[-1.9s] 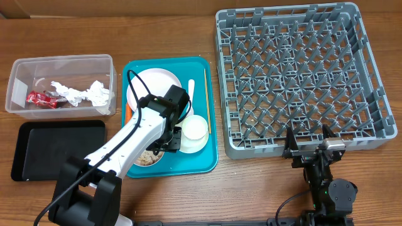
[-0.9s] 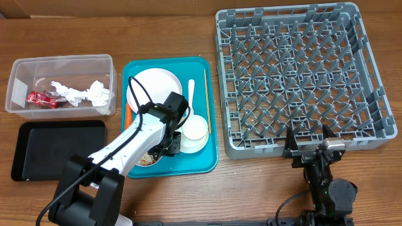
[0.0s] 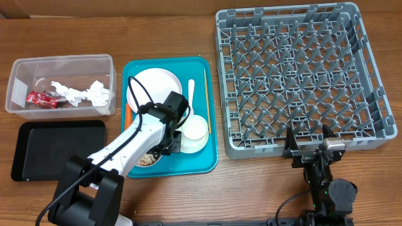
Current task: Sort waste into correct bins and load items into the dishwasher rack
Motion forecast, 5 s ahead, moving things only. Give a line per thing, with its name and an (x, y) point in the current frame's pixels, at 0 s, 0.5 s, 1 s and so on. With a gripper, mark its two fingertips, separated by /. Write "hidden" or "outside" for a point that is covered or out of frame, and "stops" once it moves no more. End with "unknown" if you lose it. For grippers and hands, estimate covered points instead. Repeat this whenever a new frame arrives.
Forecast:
small pink bowl: (146, 151) (146, 151) (146, 151) (145, 152) (144, 151) (143, 145) (141, 139) (107, 136) (73, 136) (50, 142) (46, 139)
rice and food scraps: (146, 154) (146, 154) (146, 154) (145, 155) (144, 154) (143, 148) (141, 142) (106, 139) (72, 139) (51, 143) (47, 141)
robot's left gripper: (163, 151)/(163, 151) (161, 151)/(165, 151) (161, 150)/(166, 151) (160, 153)/(165, 153) (162, 153)/(162, 153) (164, 142)/(164, 142) (162, 139)/(163, 139) (128, 132)/(128, 132) (84, 126)/(85, 126) (67, 128)/(67, 128) (63, 126)/(64, 126)

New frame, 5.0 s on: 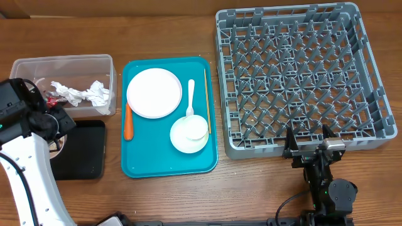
small pink bowl: (46, 139) (64, 117) (53, 127) (55, 134) (56, 134) (56, 132) (55, 127) (63, 117) (109, 84) (138, 67) (144, 74)
rice and food scraps: (47, 141) hidden hidden (77, 161) (76, 160) (76, 160) (74, 160) (71, 159) (67, 159) stops
robot's left gripper: (63, 126)/(64, 126) (80, 112)/(80, 111) (65, 124)/(65, 124) (71, 138)/(71, 138) (66, 135)/(66, 135) (65, 134)/(65, 134) (66, 132)/(66, 132) (61, 117)/(61, 117) (107, 72)/(107, 72) (145, 67)/(145, 67) (166, 75)/(166, 75)

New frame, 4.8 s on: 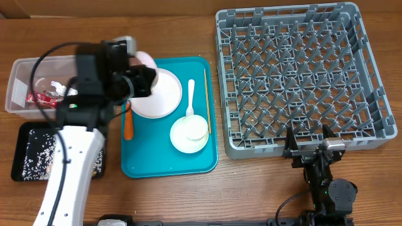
small pink bowl: (141, 71) (149, 78) (158, 85) (163, 89) stops
robot's left gripper: (154, 72)/(154, 72) (169, 81)/(169, 81) (175, 86)/(175, 86) (168, 92)/(183, 95) (149, 90)/(181, 97) (140, 118)/(173, 121) (122, 135)/(154, 131) (118, 135)/(143, 127) (122, 135)/(143, 128) (122, 129)/(141, 124) (124, 132)/(141, 127)

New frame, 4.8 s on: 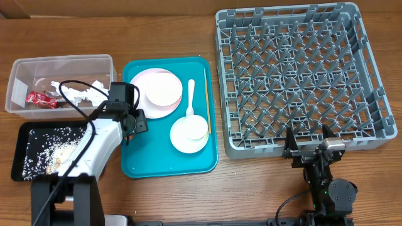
robot's left gripper: (121, 128)/(140, 123) (126, 132)/(140, 129) (125, 133)/(137, 130) (121, 125)/(138, 120) (124, 127)/(140, 122) (125, 128)/(140, 123) (125, 130)/(141, 126) (126, 130)/(142, 125) (126, 131)/(142, 126) (125, 131)/(139, 126) (126, 131)/(133, 129)

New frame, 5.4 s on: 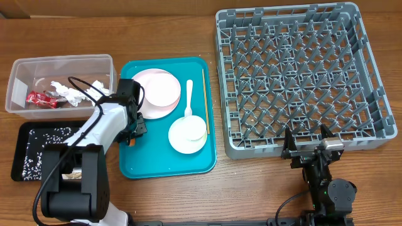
orange carrot: (131, 128) (128, 120) (122, 112) (79, 124) (60, 144) (62, 151) (67, 151) stops
robot's left gripper: (124, 137)/(132, 135) (121, 128)/(129, 126) (116, 120)/(124, 117) (81, 134)/(89, 128) (57, 157)/(62, 149) (65, 161)/(69, 153) (64, 168)/(73, 145) (66, 154)/(76, 131) (112, 124)/(120, 111) (159, 125)/(183, 118) (163, 124)/(190, 118)

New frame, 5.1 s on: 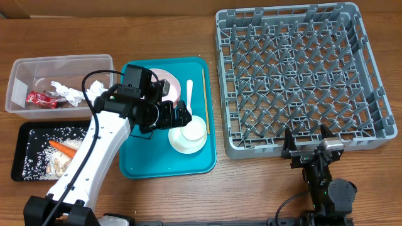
white cup: (193, 129) (193, 129) (193, 129) (193, 129) (193, 129) (192, 129) (188, 116) (193, 99) (202, 98) (210, 104) (217, 111)
robot's left gripper: (163, 124)/(190, 118) (169, 121)/(183, 118) (175, 126)/(187, 123) (178, 130)/(190, 127) (178, 132)/(189, 129) (183, 133)/(183, 133) (176, 120)/(176, 120) (185, 98)/(185, 98) (194, 94)/(194, 94) (202, 99)/(202, 99) (210, 106)/(210, 106)
robot's right gripper: (286, 129)/(320, 125) (285, 136)/(320, 126) (286, 144)/(322, 131) (284, 146)/(319, 135) (284, 147)/(318, 135) (283, 147)/(318, 135) (278, 152)/(311, 137) (256, 181)/(270, 147) (255, 141)/(253, 117) (247, 135)/(243, 112) (240, 127)/(239, 103)

